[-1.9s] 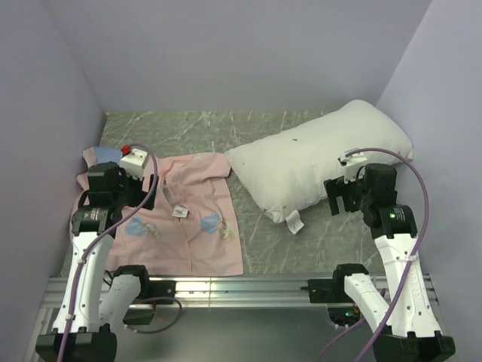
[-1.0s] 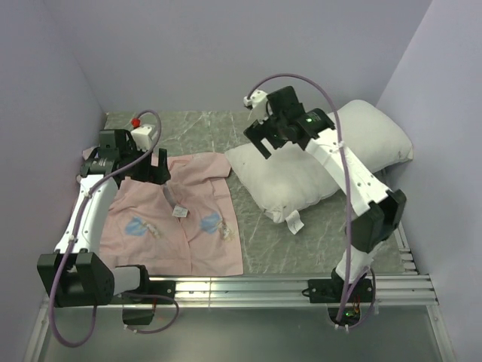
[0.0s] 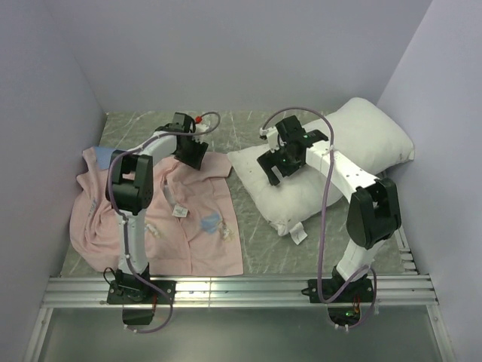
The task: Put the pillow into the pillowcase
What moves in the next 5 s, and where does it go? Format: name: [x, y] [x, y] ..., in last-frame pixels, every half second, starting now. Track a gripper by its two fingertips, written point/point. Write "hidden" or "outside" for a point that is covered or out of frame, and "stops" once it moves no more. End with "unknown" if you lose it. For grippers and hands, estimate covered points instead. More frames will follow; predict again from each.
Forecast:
white pillow: [322, 161] [322, 161] [322, 161] [322, 159] [324, 157] [324, 156] [324, 156] [323, 156] [323, 156] [323, 156] [311, 155]
pink pillowcase: [157, 213] [168, 193] stops
robot's left gripper: [189, 164]/[199, 168] [206, 135]/[206, 135] [178, 126]/[199, 129] [165, 163]/[188, 160] [173, 174]/[192, 172] [180, 169]/[195, 167] [181, 172]/[196, 171] [184, 171]/[191, 170] [185, 167]/[190, 166] [188, 175]/[194, 174] [191, 172]/[191, 172]
robot's right gripper: [273, 184]/[291, 171] [272, 185]/[290, 172] [268, 174]/[288, 163] [261, 188]/[280, 174] [271, 181]/[272, 180] [269, 181]/[271, 179] [269, 180]/[271, 179] [268, 178]/[270, 177] [268, 177]/[270, 176] [267, 177]/[269, 177] [266, 172]/[267, 171]

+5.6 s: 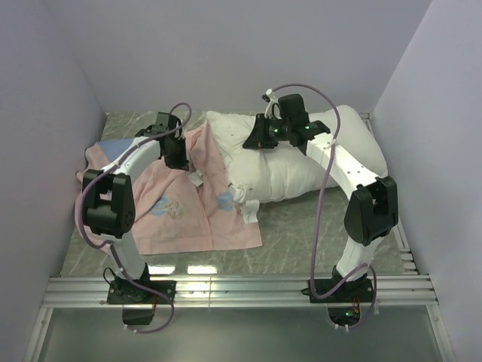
white pillow: [295, 154] [294, 156] [297, 146] [283, 161] [277, 162] [274, 157] [270, 153] stops
pink pillowcase: [167, 193] [167, 193] [167, 192] [167, 191] [167, 191] [167, 191] [164, 188] [162, 183] [159, 179] stops
robot's left gripper: [187, 169]/[188, 169] [182, 171]/[182, 171] [178, 166]/[178, 166] [179, 162]/[179, 162] [181, 160]/[181, 160] [183, 163]/[183, 163] [187, 169]/[187, 169] [184, 175]/[184, 175] [175, 178]/[175, 178] [200, 177]/[200, 177] [200, 149]/[200, 149]
robot's right gripper: [244, 146]/[246, 146] [243, 151]/[244, 151] [242, 131]/[243, 132] [228, 172]/[229, 171] [225, 180]/[227, 178] [218, 167]/[219, 166] [205, 160]/[207, 159] [203, 146]/[205, 145] [206, 142]/[208, 142] [209, 140]/[211, 140] [204, 151]/[205, 152]

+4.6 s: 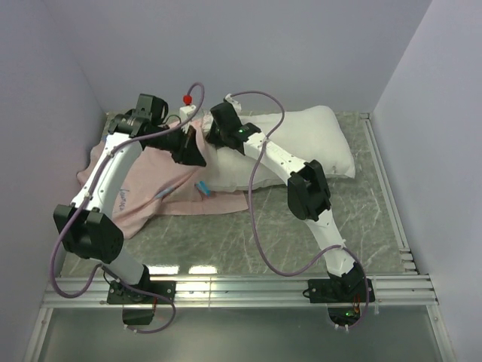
white pillow: [270, 151] [268, 154] [266, 153] [265, 153] [264, 155] [264, 158] [264, 153] [266, 146] [266, 145] [266, 142] [266, 140]
pink pillowcase: [157, 175] [160, 179] [161, 187] [161, 194] [157, 199] [157, 195] [159, 181] [163, 167] [163, 167] [160, 163] [156, 164]
robot's left gripper: [207, 164]/[207, 164] [195, 146]/[195, 146] [150, 129]/[162, 129] [183, 143]/[191, 144] [204, 136]/[204, 136] [229, 118]/[229, 118] [178, 97]/[191, 90] [143, 135]/[163, 143] [153, 161]/[168, 176] [166, 190]/[173, 213] [203, 199]/[199, 221]
robot's right gripper: [209, 138]/[211, 139] [201, 158]/[202, 158] [198, 172]/[199, 172] [199, 178]/[200, 177] [197, 187]/[198, 186] [194, 195]/[195, 194] [202, 146]/[203, 146] [211, 160]/[227, 150] [230, 199]/[237, 176] [227, 166]/[227, 166] [225, 168]/[225, 168]

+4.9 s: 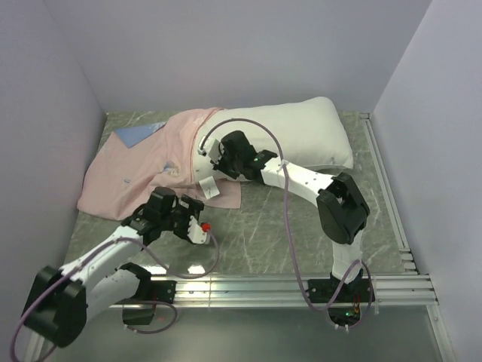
white pillow: [266, 140] [264, 141] [263, 142] [258, 152] [257, 156] [257, 156] [258, 156] [259, 155] [263, 153] [267, 150] [266, 150]
pink pillowcase: [156, 164] [156, 169] [155, 175] [150, 183] [152, 186] [152, 185] [155, 182] [158, 180] stops
robot's left gripper: [201, 203]/[197, 224] [209, 187]/[206, 200] [232, 195]/[232, 195] [244, 212]/[242, 220] [176, 167]/[191, 173] [177, 178]/[181, 178] [195, 176]/[195, 176] [218, 177]/[218, 177] [201, 191]/[201, 191] [193, 188]/[204, 191] [198, 136]/[211, 138]
robot's right gripper: [225, 168]/[225, 168] [226, 167]/[226, 167] [220, 165]/[220, 165] [213, 195]/[213, 195] [210, 194]/[210, 194] [210, 193]/[210, 193] [210, 192]/[210, 192] [209, 191]/[210, 191] [228, 198]/[243, 191] [254, 175]/[270, 163] [259, 162]/[274, 151]

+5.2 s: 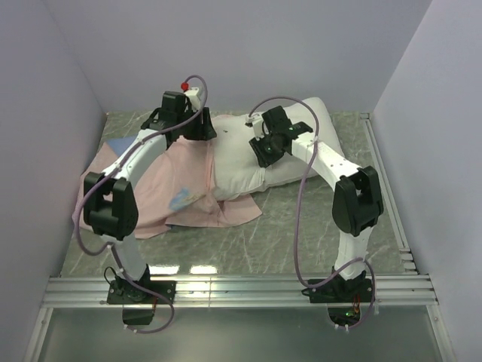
white pillow: [265, 149] [268, 152] [284, 162] [284, 155] [284, 153] [283, 153] [281, 155] [272, 163] [264, 175] [262, 168] [260, 174]
pink pillowcase: [160, 181] [161, 177] [177, 149] [176, 147] [176, 146] [176, 147] [175, 147] [171, 157] [164, 166] [166, 172] [168, 177]
robot's left gripper: [205, 134]/[216, 135] [238, 130]/[238, 130] [242, 127]/[253, 127] [159, 117]/[174, 120] [150, 156]/[165, 170] [193, 199]/[189, 223] [213, 184]/[209, 197] [261, 201]/[261, 201] [254, 221]/[246, 246] [211, 156]/[223, 174] [200, 146]/[214, 157]
robot's right gripper: [260, 166]/[266, 162] [260, 176]/[260, 176] [256, 174]/[261, 172] [232, 183]/[247, 162] [252, 178]/[253, 174] [249, 168]/[249, 168] [249, 169]/[249, 169] [230, 162]/[230, 162] [228, 207]/[228, 207] [236, 168]/[250, 153] [242, 142]/[259, 136]

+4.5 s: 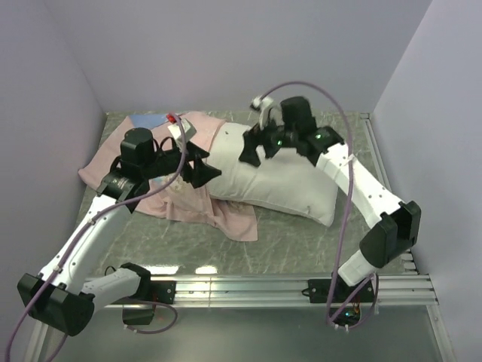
white pillow: [262, 167] [260, 174] [258, 187] [256, 207] [255, 220] [256, 224] [257, 228] [258, 231] [258, 232] [261, 231] [265, 219]
pink pillowcase: [166, 172] [168, 178] [169, 186] [167, 202] [165, 215] [164, 219] [163, 222] [162, 223] [162, 223] [168, 217] [182, 194]
robot's left gripper: [210, 155]/[221, 171] [199, 146]/[213, 156] [186, 130]/[201, 137] [182, 116]/[200, 124] [197, 133]/[209, 142] [217, 171]/[219, 178] [226, 174]/[226, 174] [214, 161]/[220, 169] [214, 182]/[217, 187] [248, 181]/[248, 181] [282, 150]/[282, 150]
robot's right gripper: [238, 161]/[253, 146] [243, 144]/[259, 138] [246, 151]/[246, 151] [235, 185]/[235, 185] [234, 190]/[234, 190] [231, 198]/[231, 198] [230, 207]/[230, 207] [230, 214]/[230, 214] [230, 217]/[230, 217] [229, 215]/[229, 215] [234, 204]/[234, 204]

